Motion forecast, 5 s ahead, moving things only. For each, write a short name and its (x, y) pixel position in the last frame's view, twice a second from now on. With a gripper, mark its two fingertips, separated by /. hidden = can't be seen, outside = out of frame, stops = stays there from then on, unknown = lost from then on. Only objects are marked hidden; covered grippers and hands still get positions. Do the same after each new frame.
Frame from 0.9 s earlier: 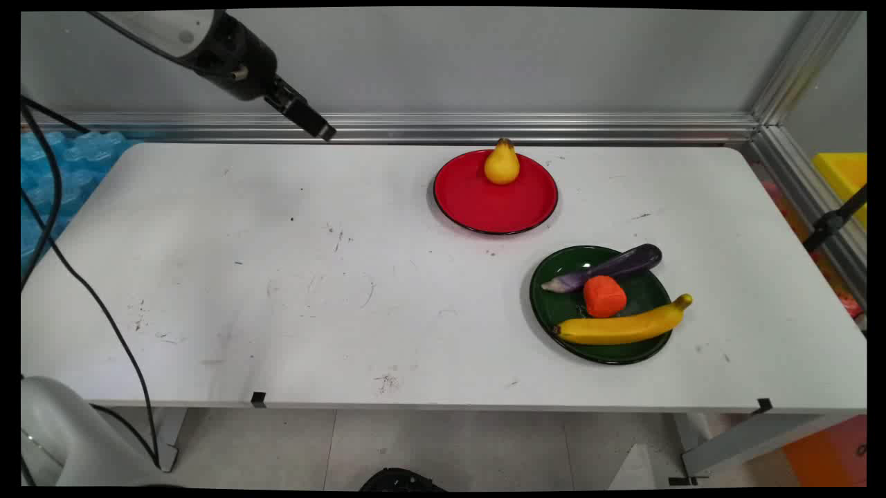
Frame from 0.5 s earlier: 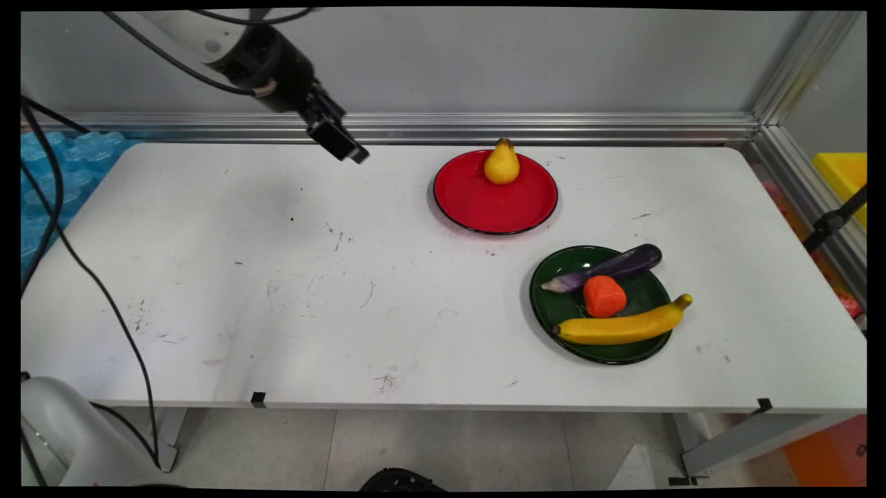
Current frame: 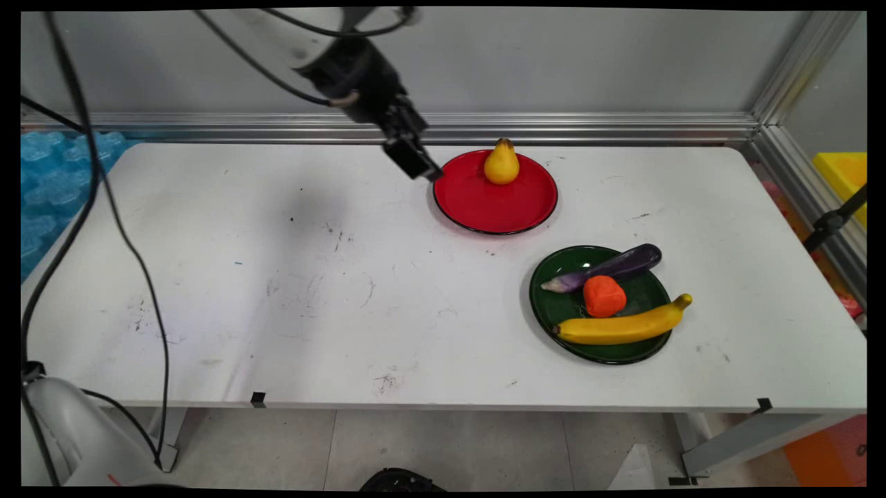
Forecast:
purple eggplant: (608, 267) (608, 267) (608, 267) (608, 267) (608, 267) (608, 267) (608, 267) (608, 267) (610, 265) (602, 251) (555, 233)
gripper: (417, 176)/(438, 177) (494, 191)/(511, 192) (566, 214)/(577, 214) (612, 243)/(614, 233) (628, 263)/(625, 245) (636, 280)/(629, 254) (638, 286)/(630, 259) (637, 283)/(630, 261) (639, 271)/(633, 257) (629, 254)/(626, 241) (575, 236)/(577, 224)

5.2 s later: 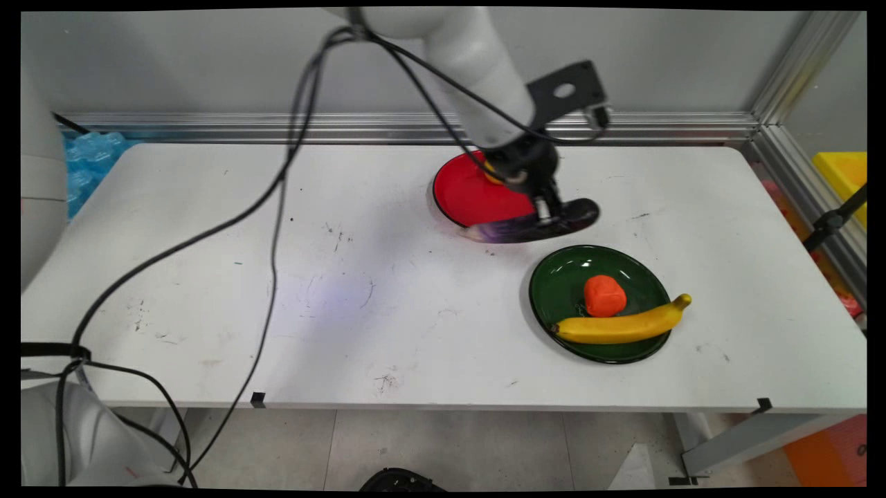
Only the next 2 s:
purple eggplant: (536, 225) (497, 237) (458, 249) (455, 265) (457, 281)
gripper: (554, 228)/(558, 217) (512, 242)/(518, 231) (469, 257)/(479, 244) (466, 273)/(476, 260) (469, 290)/(479, 277)

